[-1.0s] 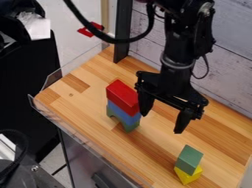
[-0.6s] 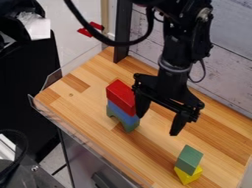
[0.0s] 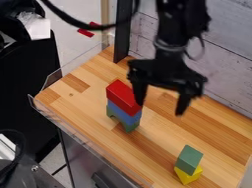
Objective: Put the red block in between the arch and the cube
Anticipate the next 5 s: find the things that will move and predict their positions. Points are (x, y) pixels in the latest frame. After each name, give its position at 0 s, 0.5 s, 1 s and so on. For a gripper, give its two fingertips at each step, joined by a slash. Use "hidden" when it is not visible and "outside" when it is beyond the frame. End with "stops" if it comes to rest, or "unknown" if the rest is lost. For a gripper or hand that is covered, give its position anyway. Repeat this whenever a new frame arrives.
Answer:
red rectangular block: (124, 97) (124, 97) (124, 97) (124, 97) (124, 97) (126, 97) (128, 95) (137, 80) (152, 86) (160, 100) (164, 111)
black robot gripper: (140, 105)/(179, 115) (122, 87)/(158, 86) (119, 92)/(151, 86) (117, 97)/(144, 86) (113, 104)/(139, 93) (117, 106)/(139, 95) (120, 104)/(139, 94) (127, 88)/(148, 82) (140, 92)/(164, 91) (147, 102)/(171, 108) (151, 112)/(174, 121)

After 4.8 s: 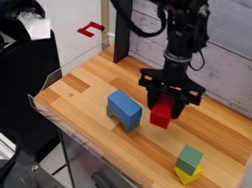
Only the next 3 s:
red rectangular block: (163, 109) (164, 115) (165, 122) (166, 129) stops
black robot gripper: (151, 110)/(174, 118) (150, 116)/(175, 126) (150, 123)/(176, 135) (149, 130)/(177, 143) (152, 114)/(183, 128) (153, 96)/(187, 109) (144, 94)/(179, 105)

